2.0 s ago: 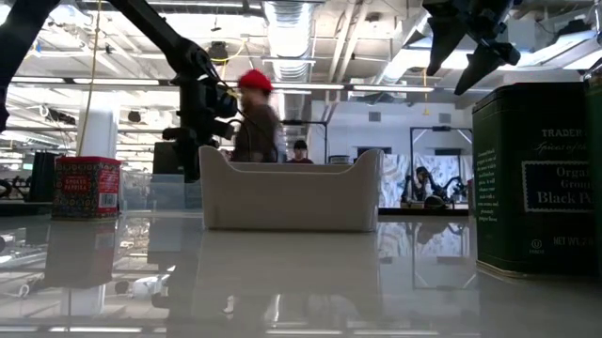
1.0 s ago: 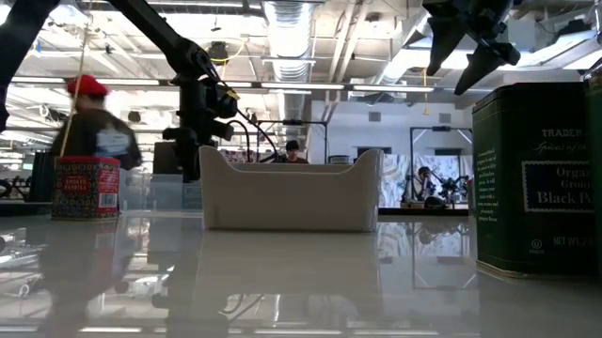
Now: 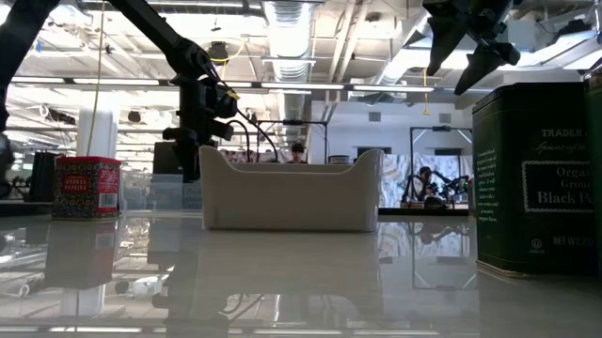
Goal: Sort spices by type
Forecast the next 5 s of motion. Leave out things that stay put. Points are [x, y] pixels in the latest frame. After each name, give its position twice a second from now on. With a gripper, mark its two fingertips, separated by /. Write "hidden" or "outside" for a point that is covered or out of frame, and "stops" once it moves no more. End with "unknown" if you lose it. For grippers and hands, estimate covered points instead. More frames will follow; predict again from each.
robot's left gripper: [194, 180]/[188, 179] [193, 180]/[188, 179] [190, 180]/[184, 179] [191, 180]/[185, 179] [191, 180]/[185, 179] [191, 180]/[182, 179] [190, 175]/[182, 174] [191, 145]/[187, 145] [189, 108]/[189, 103] [187, 96]/[186, 84] [168, 100]/[173, 93]
robot's right gripper: [428, 77]/[455, 95] [428, 77]/[455, 95] [428, 77]/[455, 95] [428, 77]/[455, 95] [428, 77]/[455, 95] [428, 77]/[455, 95] [428, 77]/[455, 95] [424, 78]/[451, 96] [380, 102]/[405, 111] [327, 89]/[343, 101] [320, 122]/[326, 126]

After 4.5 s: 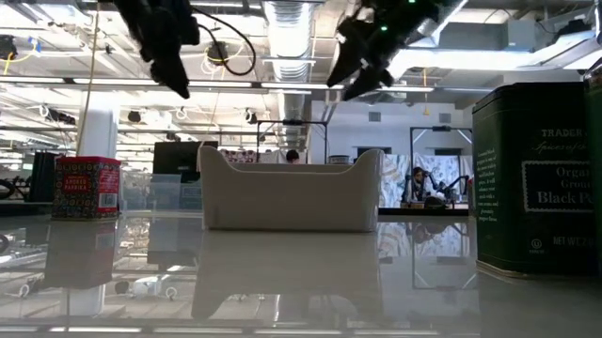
robot's left gripper: [187, 96]/[186, 84] [168, 100]/[173, 93] [161, 111]/[164, 105] [160, 112]/[164, 106] [160, 112]/[164, 106] stops
robot's right gripper: [327, 89]/[343, 101] [320, 122]/[326, 126] [336, 169]/[339, 171] [333, 181]/[335, 182] [330, 179]/[331, 180] [329, 179]/[330, 179] [322, 164]/[325, 166] [316, 164]/[320, 166] [322, 183]/[324, 183] [326, 186]/[326, 186] [318, 134]/[323, 138]

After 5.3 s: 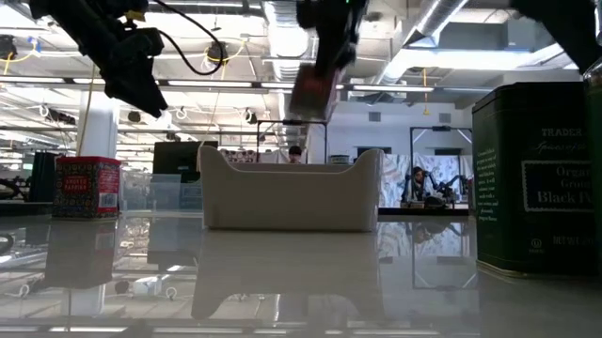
red smoked paprika tin: [313, 92] [314, 111] [318, 145] [324, 177] [321, 182] [318, 181] [316, 181] [317, 181] [324, 183] [324, 192] [324, 192]
robot's left gripper: [160, 112]/[165, 105] [158, 87]/[158, 73] [151, 72]/[148, 53] stops
robot's right gripper: [319, 78]/[323, 87] [329, 70]/[329, 83] [328, 132]/[329, 138] [322, 156]/[322, 160] [325, 165]/[324, 169] [320, 164]/[320, 168] [321, 164]/[320, 168] [322, 164]/[321, 168] [327, 165]/[326, 170] [326, 165]/[325, 170] [329, 152]/[328, 158]

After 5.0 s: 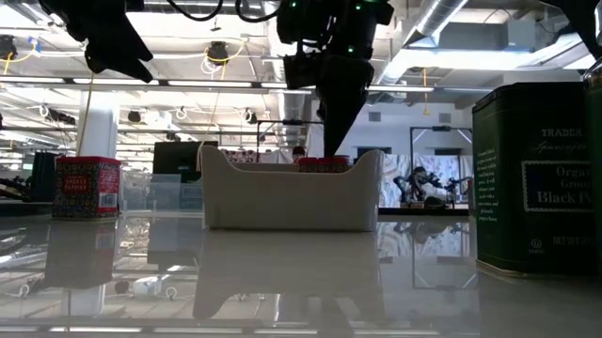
glass jar of green spice: [339, 184] [339, 184] [339, 184] [339, 184] [339, 184] [339, 184] [339, 184] [339, 184] [339, 181] [362, 135] [436, 58]
robot's left gripper: [151, 72]/[150, 53] [151, 72]/[150, 53] [151, 72]/[150, 54] [156, 70]/[148, 58] [149, 69]/[139, 63] [145, 74]/[136, 67] [144, 77]/[139, 67] [145, 78]/[140, 68] [145, 79]/[139, 69] [146, 78]/[140, 69] [187, 52]/[179, 33]
robot's right gripper: [329, 152]/[328, 158] [339, 84]/[348, 101] [393, 17]/[401, 39] [388, 13]/[406, 42] [381, 72]/[406, 85] [374, 102]/[385, 106] [335, 129]/[337, 133] [339, 169]/[337, 170] [342, 171]/[341, 174] [352, 127]/[357, 133] [428, 35]/[428, 50]

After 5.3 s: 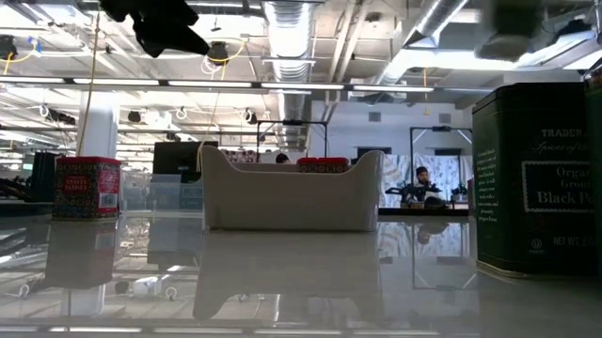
robot's left gripper: [204, 37]/[194, 9] [198, 35]/[185, 5] [192, 32]/outside [190, 31]/outside [190, 31]/outside [190, 30]/outside [190, 31]/outside [188, 35]/[169, 3] stops

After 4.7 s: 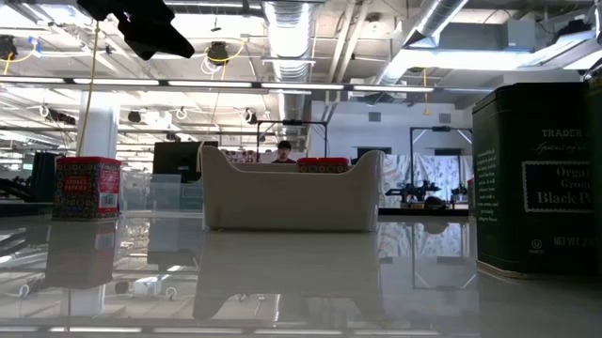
robot's left gripper: [187, 36]/[169, 4] [187, 36]/[169, 4] [188, 35]/[171, 1] [182, 34]/outside outside outside outside outside outside outside outside
robot's right gripper: outside outside outside outside outside/[394, 17] outside/[390, 23] stops

